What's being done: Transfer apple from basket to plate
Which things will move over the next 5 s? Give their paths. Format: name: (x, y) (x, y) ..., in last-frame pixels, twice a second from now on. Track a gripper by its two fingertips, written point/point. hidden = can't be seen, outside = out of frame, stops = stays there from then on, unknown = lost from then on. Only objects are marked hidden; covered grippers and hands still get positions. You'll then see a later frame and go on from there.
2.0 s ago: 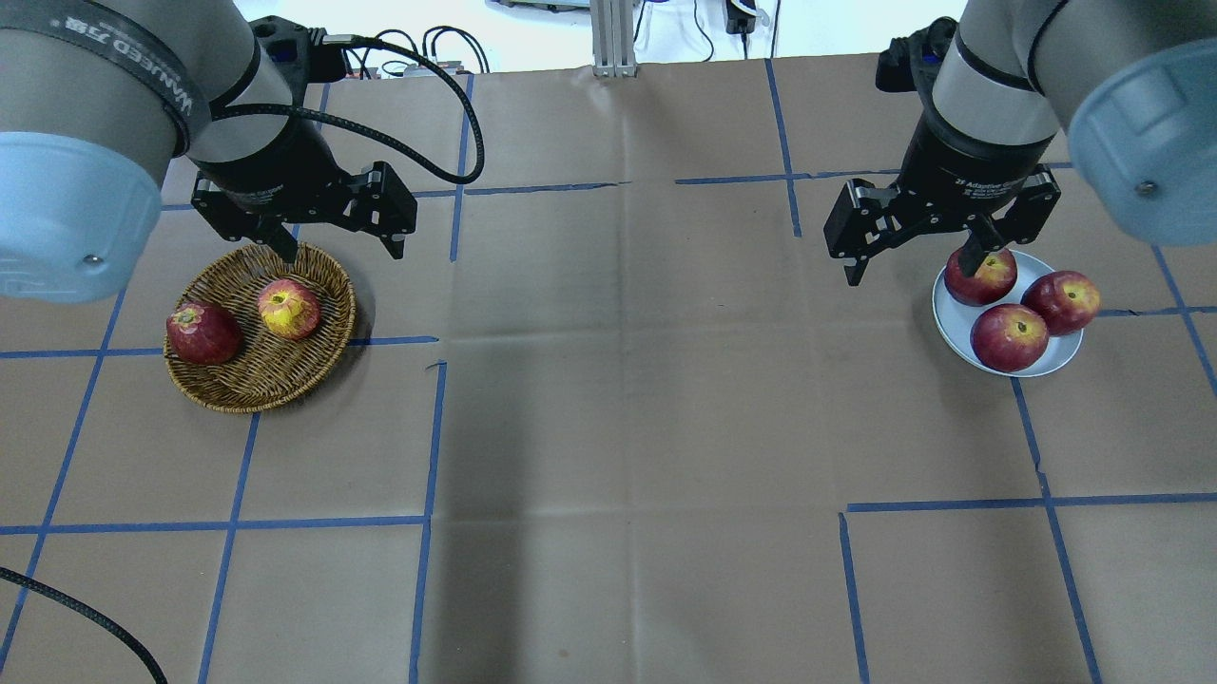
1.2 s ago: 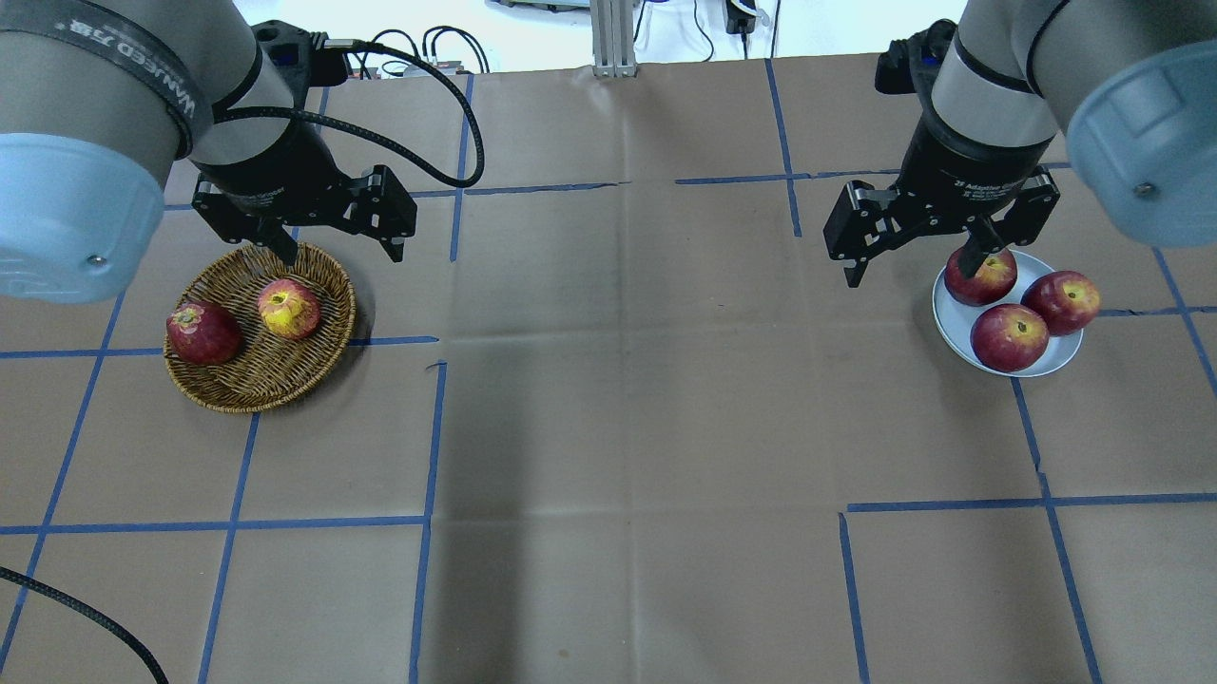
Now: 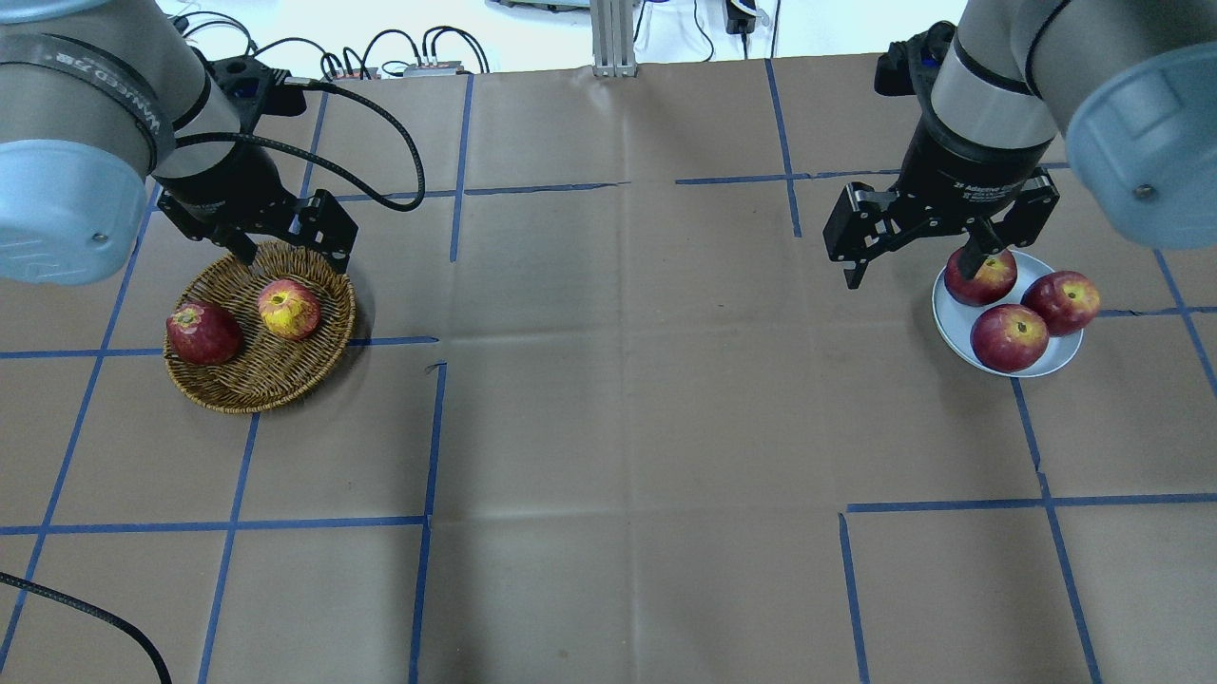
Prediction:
red-yellow apple: (287, 308) (287, 308) (287, 308) (287, 309) (287, 313) (315, 303) (392, 267) (547, 286) (612, 319) (617, 328) (621, 331)
robot's left gripper: (258, 258)/(341, 266) (233, 259)/(299, 274) (249, 274)/(302, 294) (272, 282)/(321, 302) (276, 301)/(322, 320) (287, 303)/(317, 315) (370, 265)/(408, 271) (542, 286)/(583, 283) (593, 319)/(632, 318) (594, 328)/(634, 327) (597, 330)/(639, 329)

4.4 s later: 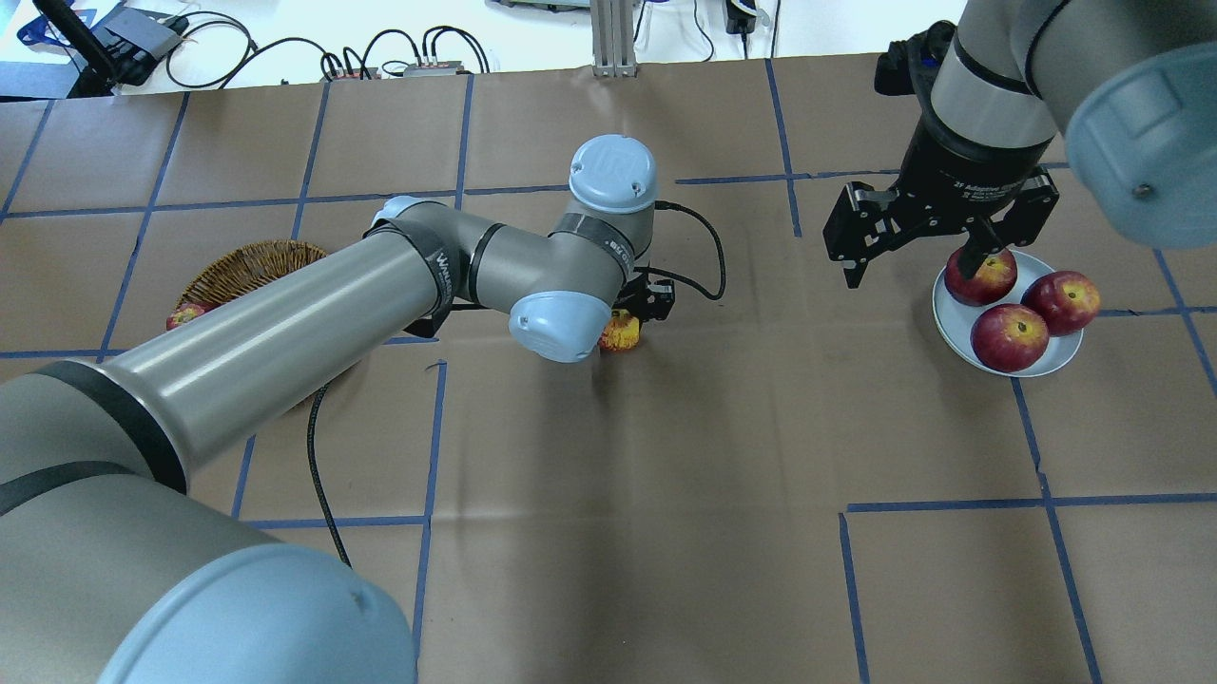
robot's left gripper: (594, 326)/(633, 325) (596, 330)/(636, 329) (603, 330)/(645, 329) (600, 330)/(655, 328) (583, 288)/(653, 284) (419, 265)/(509, 269) (320, 254)/(423, 263) (318, 287)/(419, 296) (316, 308)/(415, 316) (315, 311)/(414, 320) (298, 310)/(396, 314)
robot's right gripper: (855, 277)/(959, 270) (855, 277)/(959, 270) (855, 274)/(959, 267) (853, 263)/(956, 256) (841, 242)/(941, 237) (828, 230)/(924, 225) (780, 225)/(872, 220) (676, 239)/(758, 239) (609, 264)/(683, 268) (595, 297)/(664, 299) (598, 312)/(665, 314)

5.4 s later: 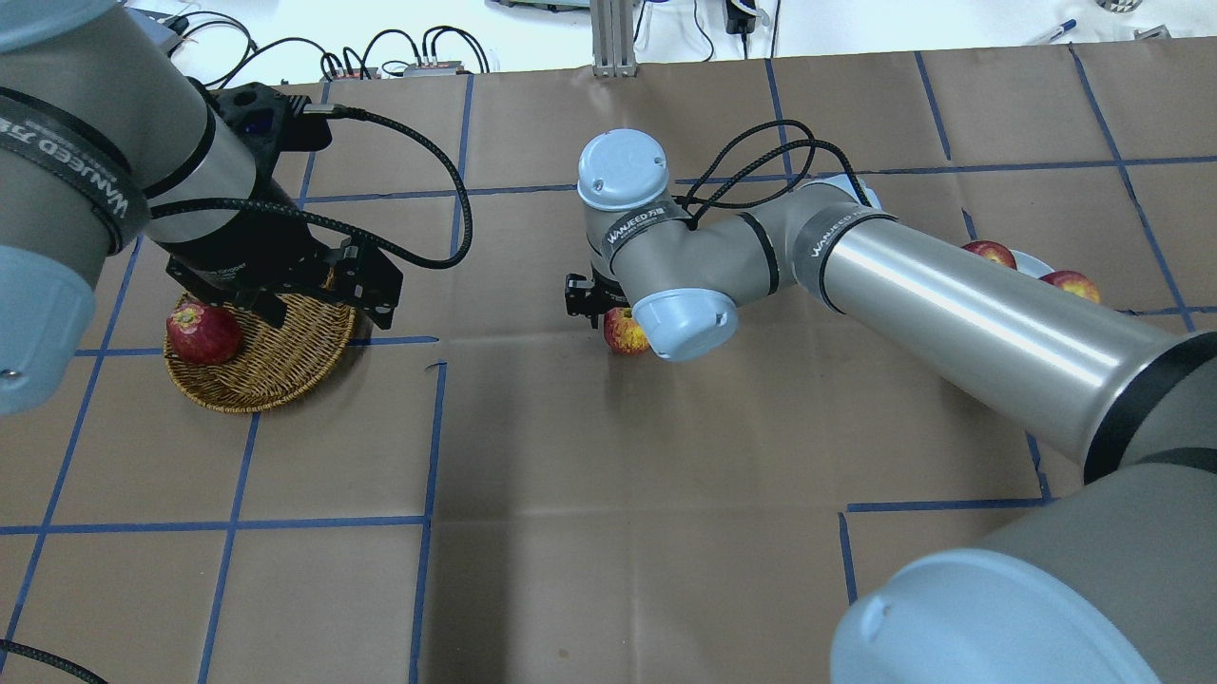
red-yellow apple: (627, 327) (627, 319) (644, 279) (818, 237) (987, 233) (1069, 256) (1056, 271) (1049, 275) stops
robot's left gripper: (289, 318)/(386, 318) (290, 315)/(386, 315) (288, 297)/(385, 296) (296, 277)/(392, 276) (314, 257)/(407, 255) (323, 247)/(416, 248) (326, 254)/(418, 256) (316, 256)/(409, 260) stops
robot's right gripper: (602, 317)/(664, 320) (610, 308)/(650, 310) (626, 266)/(667, 267) (784, 222)/(830, 216) (986, 224)/(1032, 214) (1043, 254)/(1083, 243) (1027, 270)/(1064, 260) (1023, 272)/(1060, 262) (1016, 267)/(1080, 250) (1013, 235)/(1086, 215) (936, 235)/(1025, 220)

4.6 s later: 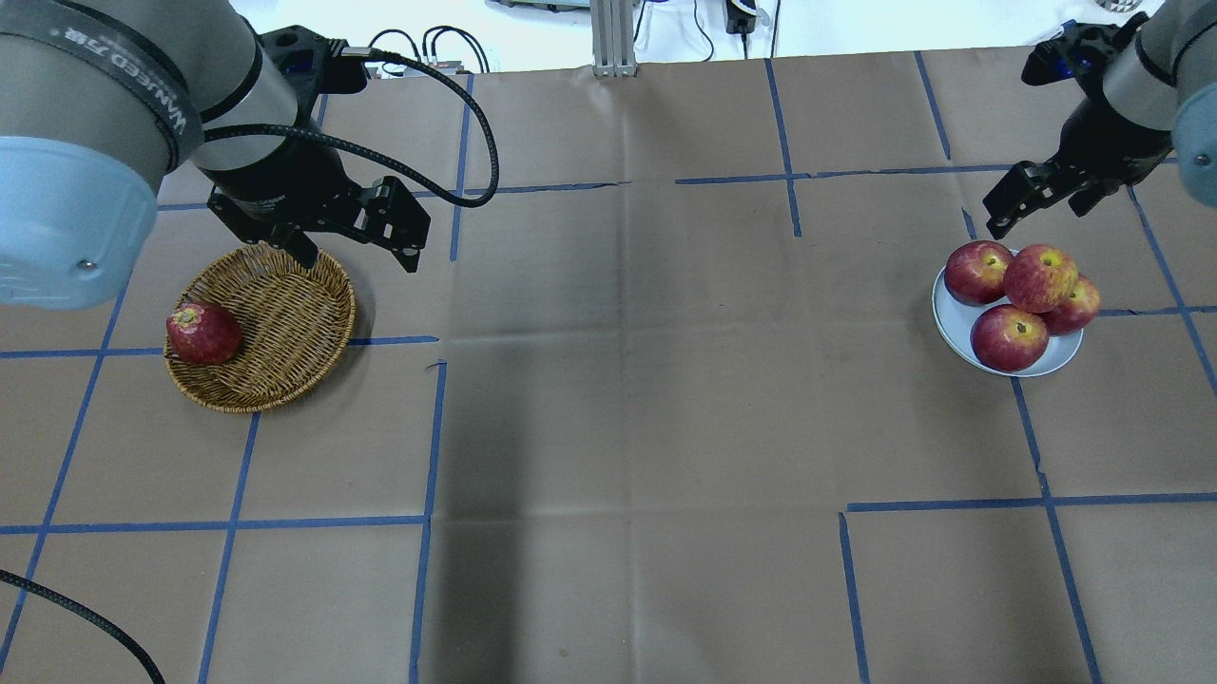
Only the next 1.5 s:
robot's right gripper: (998, 228)/(1075, 208) (902, 247)/(996, 234) (867, 268)/(972, 259) (862, 264)/(969, 257)

